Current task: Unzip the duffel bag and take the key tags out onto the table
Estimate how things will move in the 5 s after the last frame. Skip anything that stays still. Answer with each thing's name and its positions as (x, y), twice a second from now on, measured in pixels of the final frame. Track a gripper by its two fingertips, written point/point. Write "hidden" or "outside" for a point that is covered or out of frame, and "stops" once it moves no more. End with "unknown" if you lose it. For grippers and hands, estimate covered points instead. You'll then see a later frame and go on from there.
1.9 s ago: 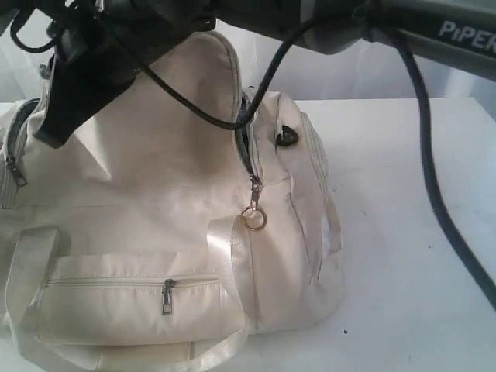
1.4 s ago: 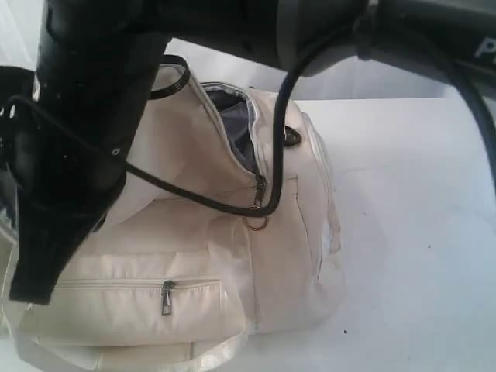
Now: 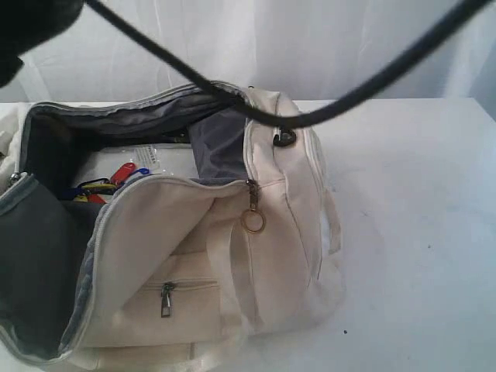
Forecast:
ring of colourful key tags: (118, 188) (118, 188) (118, 188) (118, 188) (118, 188) (118, 188) (118, 188) (116, 188) (126, 170) (180, 122) (296, 81)
robot's right gripper: outside/(34, 7) (149, 163)/(150, 162) (168, 218)/(168, 218) (114, 141)/(114, 141) (78, 135)/(122, 107) (107, 180)/(145, 157) (100, 191)/(137, 163) (95, 213)/(122, 192) (124, 167)/(131, 162) (166, 65)/(173, 58) (327, 11)/(336, 3)

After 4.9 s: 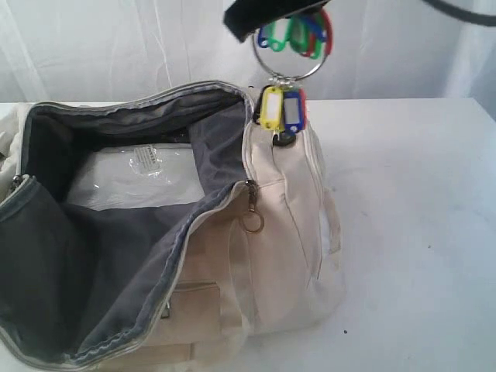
ring of colourful key tags: (291, 70) (319, 128) (348, 187) (371, 234) (375, 235) stops
robot's right gripper: (292, 14)/(300, 6) (387, 96)/(395, 90) (367, 191)/(373, 187) (362, 210)/(385, 197) (397, 146)/(453, 126) outside outside outside stops

